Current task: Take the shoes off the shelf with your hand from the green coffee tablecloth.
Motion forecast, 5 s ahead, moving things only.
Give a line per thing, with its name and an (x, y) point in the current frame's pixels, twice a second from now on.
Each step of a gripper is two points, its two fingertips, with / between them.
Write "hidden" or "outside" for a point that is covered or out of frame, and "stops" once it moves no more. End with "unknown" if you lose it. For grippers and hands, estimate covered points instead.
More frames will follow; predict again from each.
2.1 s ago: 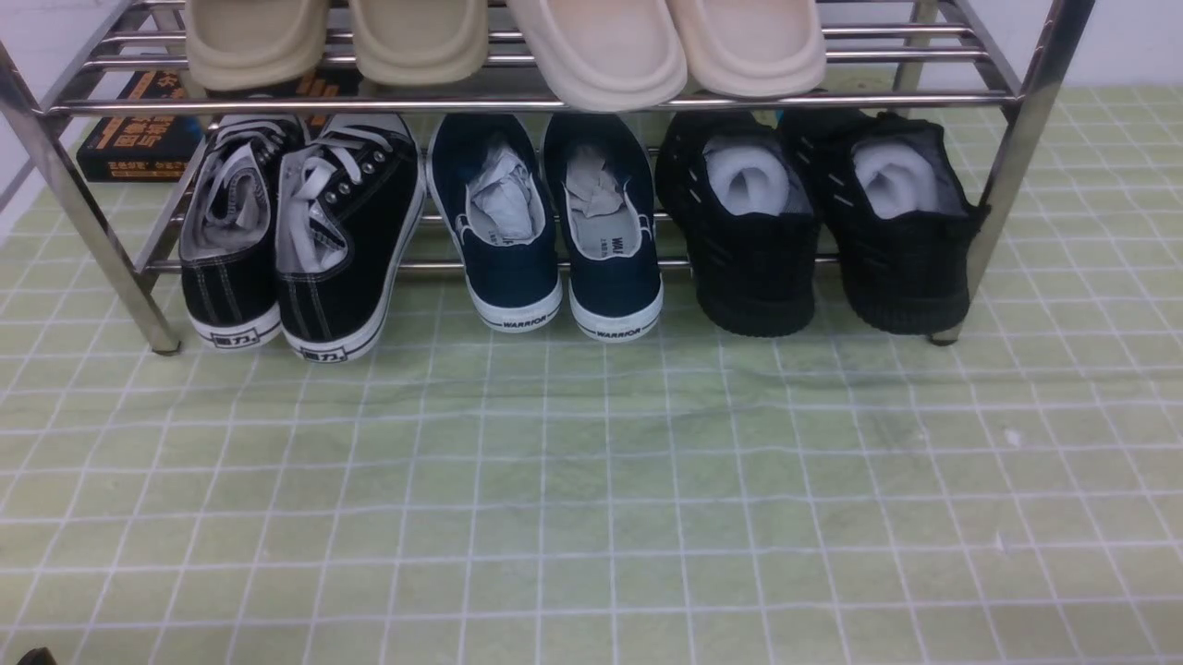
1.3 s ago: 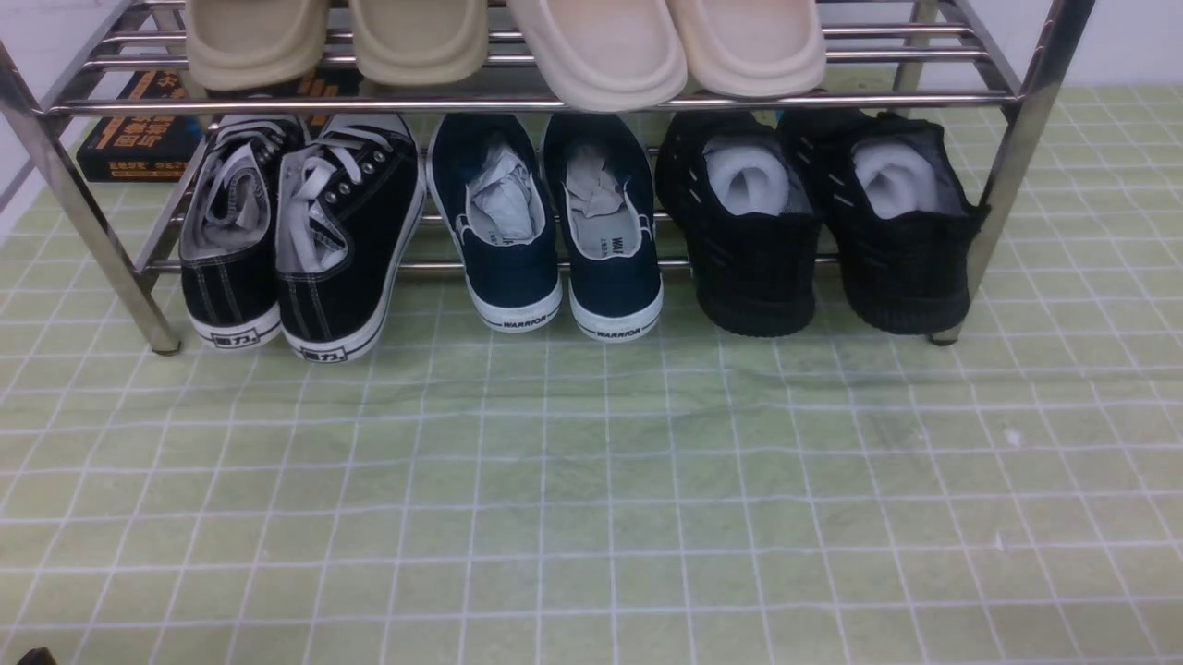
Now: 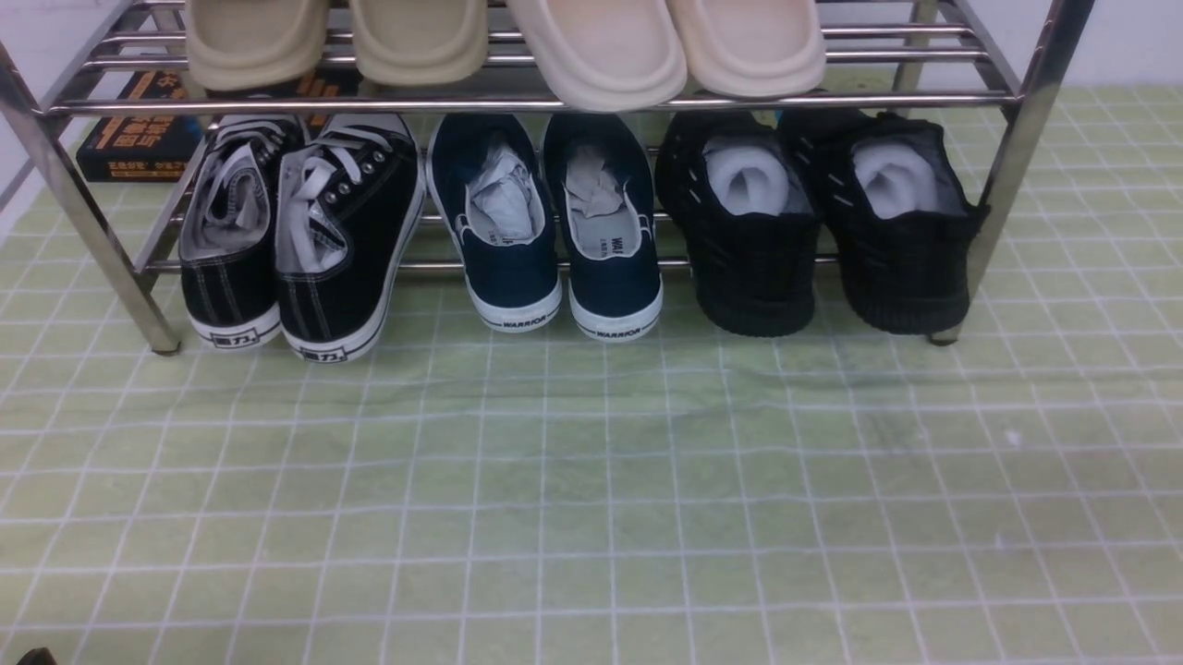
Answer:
black knit sneaker: (739, 222) (739, 222) (739, 222) (739, 222) (739, 222) (756, 225) (735, 360) (715, 495) (642, 553) (560, 522) (549, 526)
robot's right gripper: outside (1032, 433)/(1035, 432) (811, 262)/(830, 254) (711, 232)/(766, 204) (696, 233)/(747, 202) (748, 233)/(751, 232) (798, 224)/(801, 223) (730, 341)/(733, 338) (586, 524)/(591, 520) (525, 518)/(531, 515) (465, 582)/(500, 566)

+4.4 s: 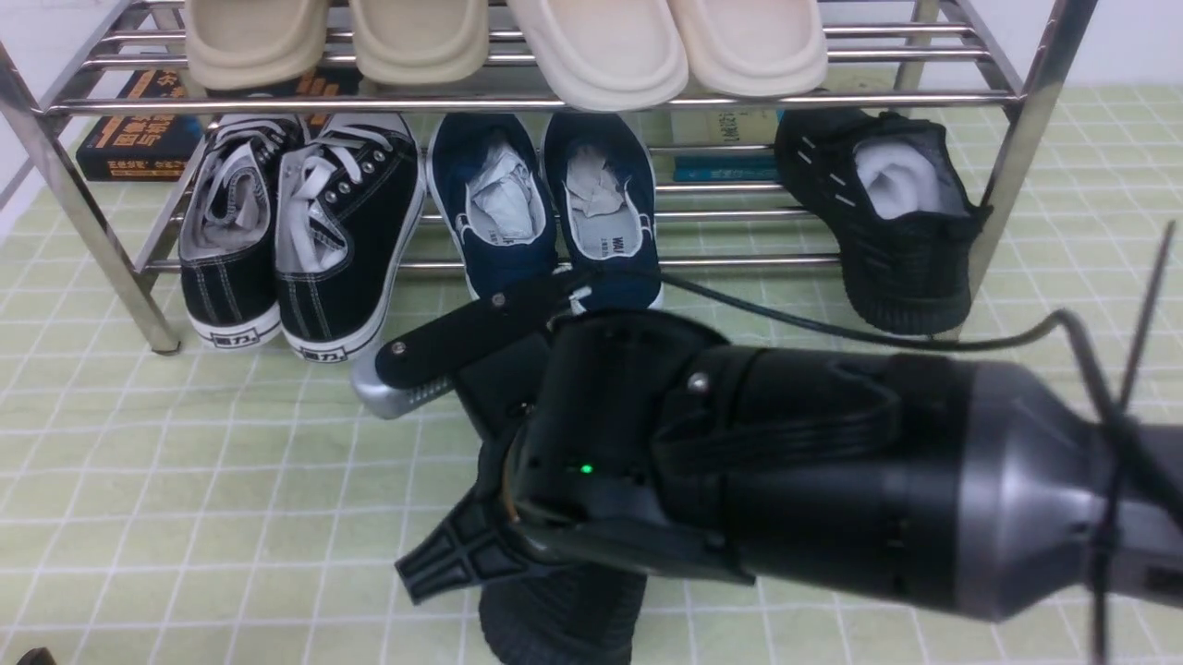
black knit sneaker: (885, 218) (885, 218) (885, 218) (885, 218) (885, 218) (885, 218) (885, 218) (900, 240) (937, 294) (892, 368) (791, 455)
robot's right gripper: (528, 512)/(533, 509) (480, 578)/(504, 568) (498, 469)/(551, 438) (854, 227)/(854, 227) (964, 469)/(964, 469) (899, 319)/(901, 318) (829, 220)/(895, 191) (823, 236)/(878, 212) (891, 220)/(894, 219) (837, 363)/(841, 362) (773, 432)/(776, 431)

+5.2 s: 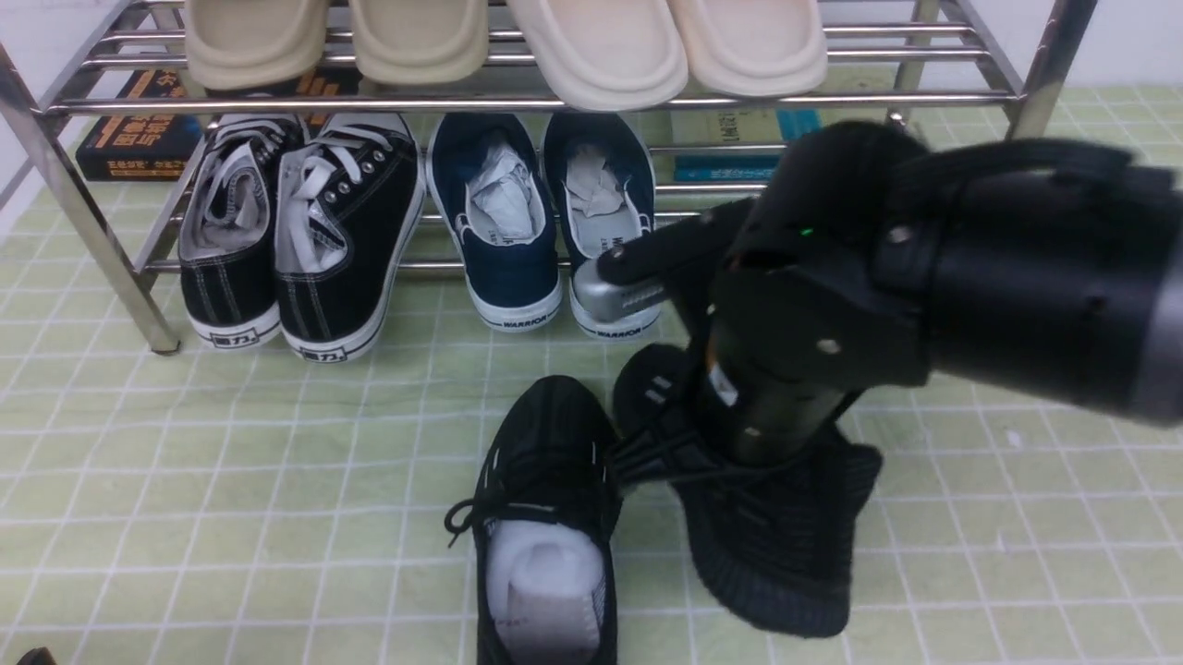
black knit sneaker: (750, 490) (766, 483) (750, 504) (715, 513) stops
robot's right gripper: (726, 456)/(730, 454) (708, 487)/(714, 485) (712, 486)/(720, 483) (655, 528)/(673, 522) (630, 463)/(688, 428) (1097, 219)/(1097, 219) (1154, 528)/(1155, 525) (1094, 619)/(1096, 615) (1089, 651)/(1092, 644) outside outside

